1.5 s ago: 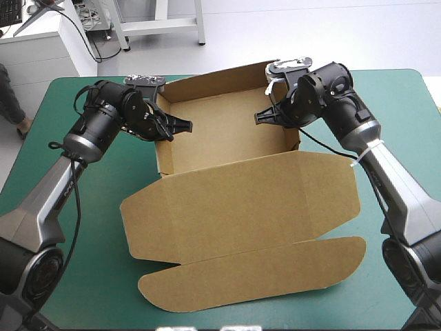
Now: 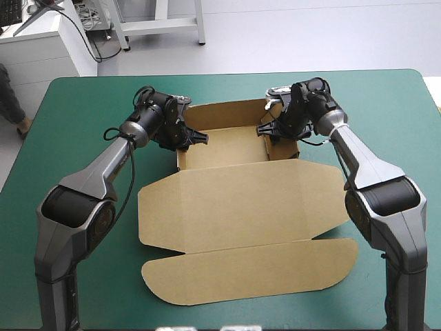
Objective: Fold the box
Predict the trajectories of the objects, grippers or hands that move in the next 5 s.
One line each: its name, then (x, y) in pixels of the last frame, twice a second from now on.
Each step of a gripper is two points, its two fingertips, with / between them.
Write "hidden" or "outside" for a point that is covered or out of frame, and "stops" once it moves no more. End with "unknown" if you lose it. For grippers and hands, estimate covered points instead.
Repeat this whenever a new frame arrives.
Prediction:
open brown cardboard box: (244, 209) (245, 209) (246, 209) (247, 209) (247, 209) (255, 203) (278, 189) (300, 174) (322, 168) (345, 169) (367, 169)
left gripper: (178, 148)/(184, 148) (165, 132)/(181, 128) (151, 115)/(178, 109) (121, 153)/(143, 169) (87, 203)/(101, 248) (68, 240)/(77, 300) (74, 254)/(84, 311) (80, 269)/(90, 321) stops
right gripper: (273, 142)/(285, 137) (279, 125)/(295, 120) (284, 108)/(305, 103) (290, 104)/(313, 98) (297, 103)/(321, 97) (308, 105)/(331, 99) (328, 110)/(345, 105) (348, 115)/(358, 112) (371, 122)/(380, 119) (396, 130)/(406, 127) (421, 138)/(432, 135)

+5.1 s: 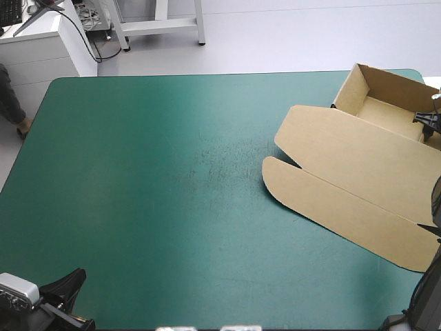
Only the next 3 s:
right gripper: (426, 139)/(437, 137) outside outside (372, 210)/(396, 166) (374, 255)/(403, 210) (358, 287)/(386, 247) (354, 290)/(380, 251)

